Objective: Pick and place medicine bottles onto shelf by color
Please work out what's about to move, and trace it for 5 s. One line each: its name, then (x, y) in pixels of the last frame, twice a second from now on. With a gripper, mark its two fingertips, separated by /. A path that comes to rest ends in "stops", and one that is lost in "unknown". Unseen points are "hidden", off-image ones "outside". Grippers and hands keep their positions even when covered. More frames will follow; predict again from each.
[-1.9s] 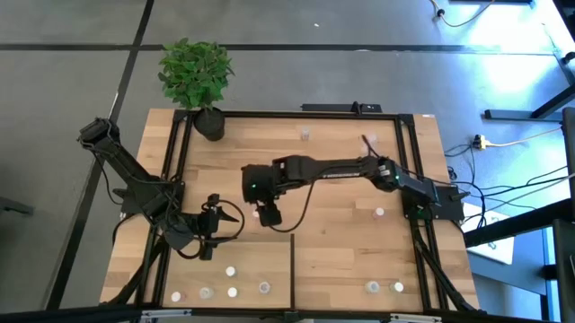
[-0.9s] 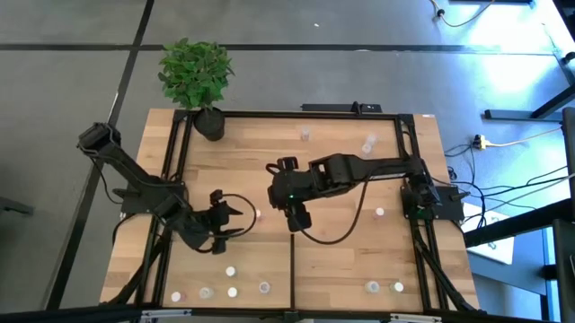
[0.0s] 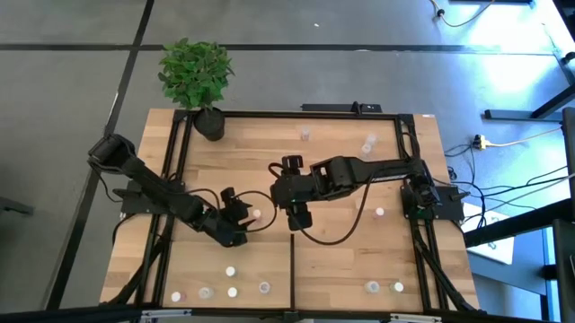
robot's right gripper: (281, 203)/(279, 185) (279, 203)/(277, 185) (272, 203)/(271, 185) (268, 203)/(267, 185) stops

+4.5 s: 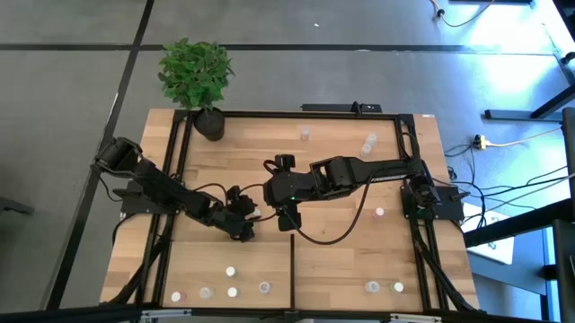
pink medicine bottle with white cap: (257, 215) (256, 214) (250, 216) (230, 222) (216, 233) (207, 242) (201, 247) (197, 250) stops
robot's left gripper: (258, 206)/(261, 216) (258, 209)/(260, 214) (255, 213)/(257, 218) (237, 219)/(237, 225) (223, 231)/(221, 237) (213, 241)/(211, 247) (208, 246)/(205, 252) (204, 250)/(201, 257) (207, 252)/(204, 258) (208, 247)/(205, 254) (200, 251)/(199, 258)
robot's right gripper: (268, 203)/(267, 185) (268, 203)/(267, 185) (267, 203)/(266, 185) (267, 203)/(266, 185) (265, 202)/(265, 185) (274, 238)/(264, 222) stops

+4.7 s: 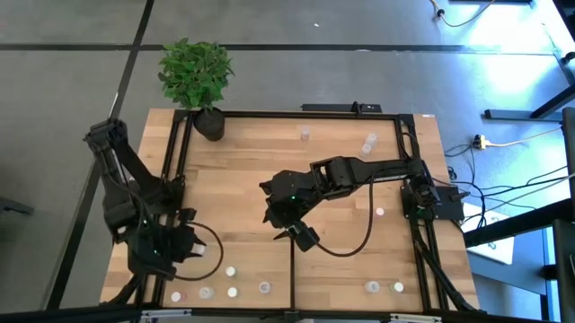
pink medicine bottle with white cap: (198, 249) (193, 255) (189, 260) (183, 261) (187, 254) (191, 247) (193, 245) (192, 249) (191, 252) (190, 254) (192, 257)
robot's left gripper: (205, 247)/(202, 254) (196, 254)/(196, 261) (192, 258)/(193, 265) (188, 258)/(190, 264) (194, 253)/(196, 258) (192, 244)/(196, 249) (197, 238)/(200, 244) (194, 252)/(195, 259) (197, 259)/(197, 266) (199, 249)/(199, 257) (202, 258)/(200, 265)

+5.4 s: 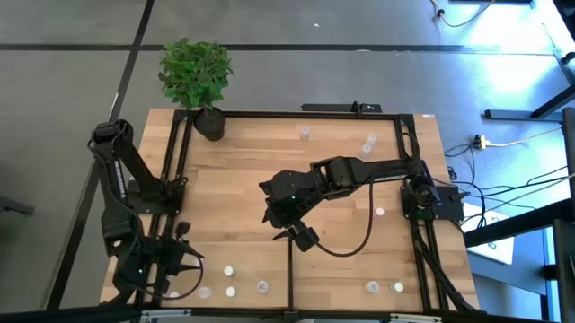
pink medicine bottle with white cap: (191, 261) (211, 240) (216, 219) (211, 214) (209, 211) (211, 206) (213, 201) stops
robot's left gripper: (203, 259)/(201, 267) (220, 236)/(220, 243) (222, 214)/(224, 220) (215, 212)/(217, 218) (214, 204)/(217, 209) (219, 194)/(223, 198) (217, 197)/(221, 201) (214, 195)/(218, 199) (214, 195)/(219, 200) (212, 194)/(221, 202) (213, 196)/(221, 206)

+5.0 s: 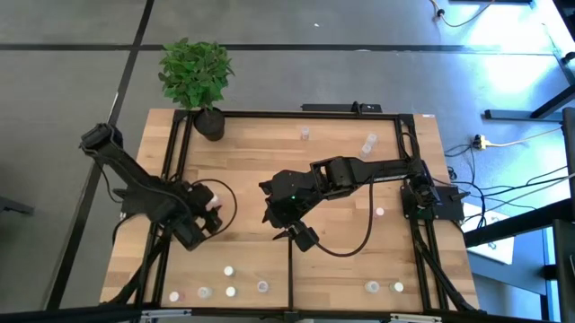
robot's left gripper: (213, 196)/(221, 206) (207, 204)/(214, 215) (200, 210)/(206, 222) (197, 213)/(202, 226) (195, 210)/(201, 223) (194, 207)/(199, 220) (188, 197)/(191, 209) (199, 190)/(199, 204) (210, 189)/(211, 202) stops
robot's right gripper: (274, 239)/(264, 223) (274, 240)/(264, 223) (271, 240)/(261, 223) (245, 214)/(241, 197) (228, 193)/(226, 177) (226, 192)/(223, 177) (230, 188)/(227, 174) (235, 185)/(232, 171) (245, 184)/(241, 171) stops

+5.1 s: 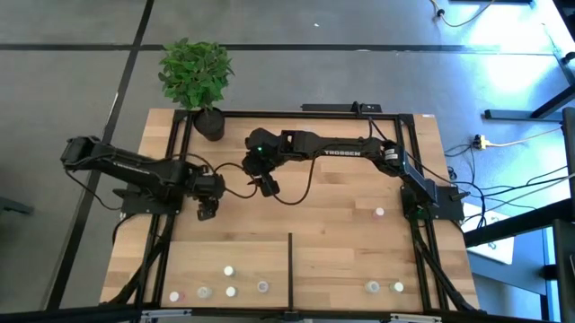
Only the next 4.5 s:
robot's left gripper: (213, 191)/(215, 203) (214, 192)/(216, 204) (212, 192)/(215, 204) (213, 196)/(214, 201) (213, 199)/(214, 203) (208, 212)/(208, 217) (193, 234)/(194, 239) (186, 250)/(185, 255) (181, 260)/(181, 265) (180, 257)/(180, 262)
robot's right gripper: (248, 185)/(243, 172) (248, 185)/(243, 172) (248, 185)/(243, 172) (248, 185)/(243, 172) (248, 186)/(244, 172) (252, 198)/(244, 186) (255, 207)/(246, 195) (252, 200)/(244, 188) stops

